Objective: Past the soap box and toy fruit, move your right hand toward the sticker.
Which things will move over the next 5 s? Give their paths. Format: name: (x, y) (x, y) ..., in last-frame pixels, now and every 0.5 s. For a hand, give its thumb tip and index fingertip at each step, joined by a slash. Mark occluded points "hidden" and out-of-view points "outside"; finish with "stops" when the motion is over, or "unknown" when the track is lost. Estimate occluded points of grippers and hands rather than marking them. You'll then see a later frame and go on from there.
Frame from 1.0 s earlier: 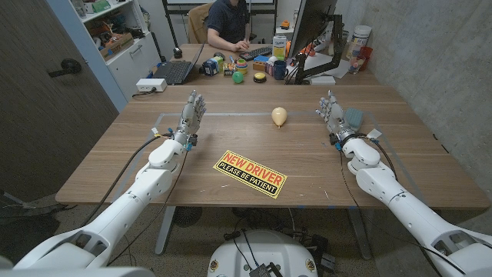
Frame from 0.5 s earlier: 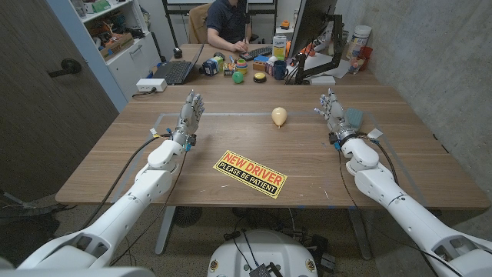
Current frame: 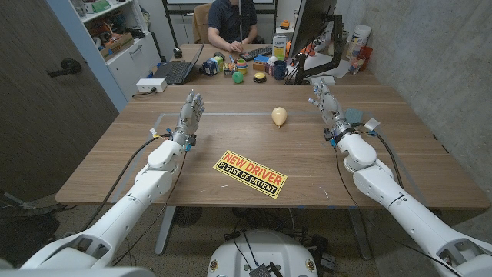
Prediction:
right robot hand: (321, 78)/(315, 85) (315, 68)/(314, 65) (311, 57)/(312, 46) (301, 56)/(307, 37) (284, 72)/(290, 41) (268, 90)/(270, 58) (251, 108)/(249, 77) (237, 126)/(231, 98) (230, 143)/(223, 119) (224, 155)/(215, 133) (227, 161)/(217, 141)

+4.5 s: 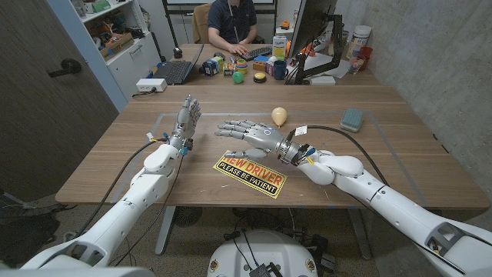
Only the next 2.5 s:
right robot hand: (224, 155)/(215, 133) (227, 161)/(217, 141) (229, 167)/(218, 150) (231, 172)/(221, 155) (234, 172)/(225, 157) (234, 172)/(226, 157)

